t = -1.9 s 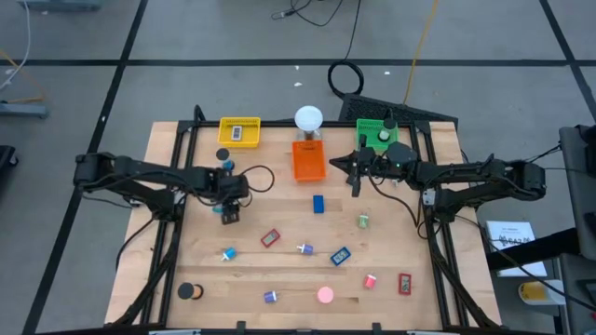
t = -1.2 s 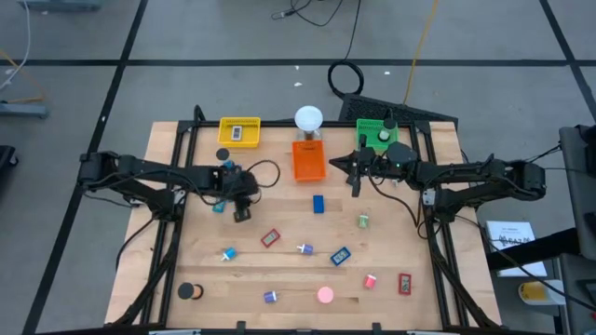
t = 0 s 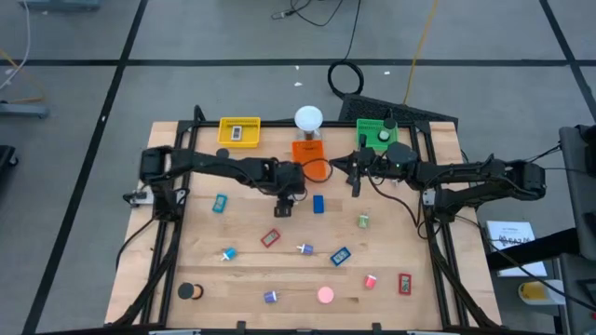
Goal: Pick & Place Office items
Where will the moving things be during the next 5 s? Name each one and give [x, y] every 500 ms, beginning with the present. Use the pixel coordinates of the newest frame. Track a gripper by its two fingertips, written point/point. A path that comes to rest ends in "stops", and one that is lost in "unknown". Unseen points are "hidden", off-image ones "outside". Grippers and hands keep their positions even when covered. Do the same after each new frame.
robot's left gripper: [294, 187]/[294, 200] [284, 192]/[284, 196] [272, 191]/[272, 192] stops
robot's right gripper: [330, 160]/[330, 160] [330, 160]/[330, 159] [318, 179]/[319, 178] [300, 196]/[304, 186] [295, 202]/[299, 187] [292, 204]/[295, 189] [292, 204]/[294, 195] [289, 193]/[291, 186] [298, 161]/[300, 154] [302, 166]/[304, 159] [313, 172]/[315, 165]

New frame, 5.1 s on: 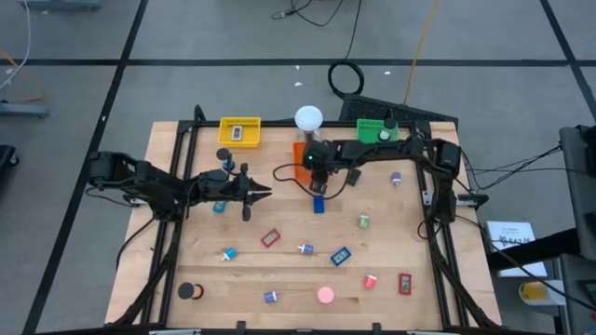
robot's right gripper: [312, 175]/[315, 168] [303, 166]/[307, 160] [301, 159]/[306, 154] [301, 158]/[307, 152] [303, 155]/[310, 147] [322, 153]/[322, 152] [321, 145]/[321, 145] [323, 145]/[323, 145] [324, 140]/[324, 140] [330, 158]/[330, 158] [339, 160]/[339, 160]

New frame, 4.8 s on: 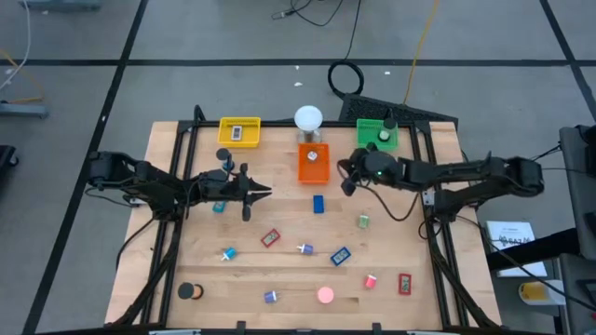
teal eraser: [220, 203] [220, 203] [220, 203] hidden hidden hidden hidden [239, 140] hidden hidden [250, 133]
robot's left gripper: [272, 189]/[272, 193] [272, 187]/[273, 191] [274, 199]/[274, 199] [259, 210]/[259, 210] [222, 204]/[228, 209] [212, 199]/[224, 207] [219, 200]/[224, 205] [235, 151]/[241, 155] [248, 128]/[254, 131] stops

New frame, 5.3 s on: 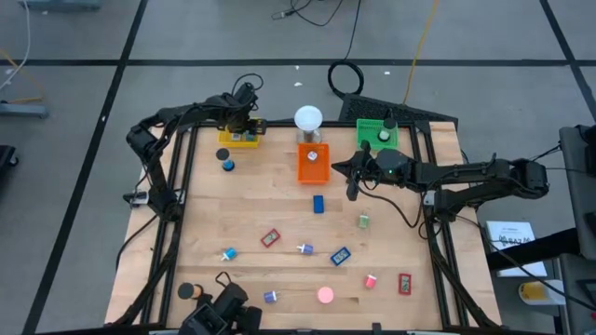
robot's left gripper: [245, 131]/[254, 132] [247, 123]/[255, 126] [266, 140]/[266, 140] [269, 168]/[270, 170] [271, 179]/[272, 181] [272, 181]/[272, 183] [272, 181]/[272, 183] [272, 180]/[273, 182] [274, 187]/[274, 189] [274, 188]/[274, 190] [282, 206]/[282, 209]
robot's right gripper: [331, 164]/[331, 164] [331, 165]/[331, 164] [332, 165]/[332, 165] [328, 169]/[328, 168] [338, 178]/[338, 178] [373, 201]/[373, 200] [392, 181]/[400, 177] [378, 189]/[389, 182] [378, 187]/[391, 178] [366, 186]/[379, 178] [355, 188]/[367, 178]

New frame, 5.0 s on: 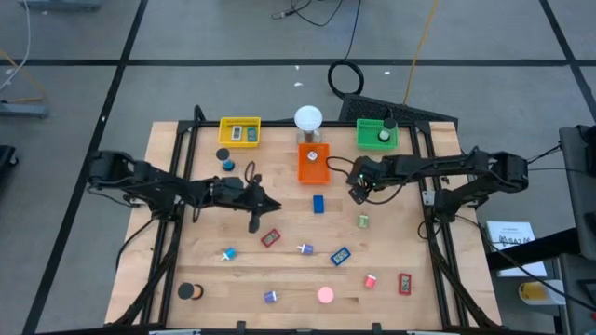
robot's left gripper: [282, 206]/[282, 209] [294, 220]/[293, 228] [307, 236]/[302, 252] [307, 244]/[305, 250] [303, 243]/[303, 243] [305, 237]/[306, 249] [309, 243]/[309, 251] [311, 244]/[311, 252] [311, 245]/[311, 249] [311, 246]/[311, 248] [277, 220]/[277, 220]
robot's right gripper: [355, 188]/[367, 178] [342, 198]/[351, 187] [337, 206]/[341, 196] [329, 207]/[330, 203] stops

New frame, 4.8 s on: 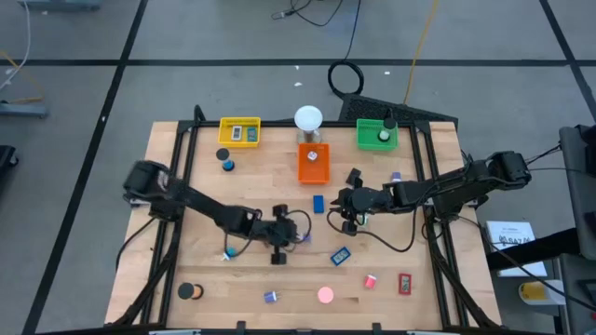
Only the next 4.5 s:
robot's left gripper: [299, 236]/[299, 237] [253, 203]/[253, 204] [244, 199]/[244, 200] [246, 197]/[245, 202] [245, 190]/[243, 201] [247, 198]/[248, 210] [249, 196]/[253, 207] [255, 187]/[251, 197] [249, 192]/[246, 200] [260, 206]/[260, 206]

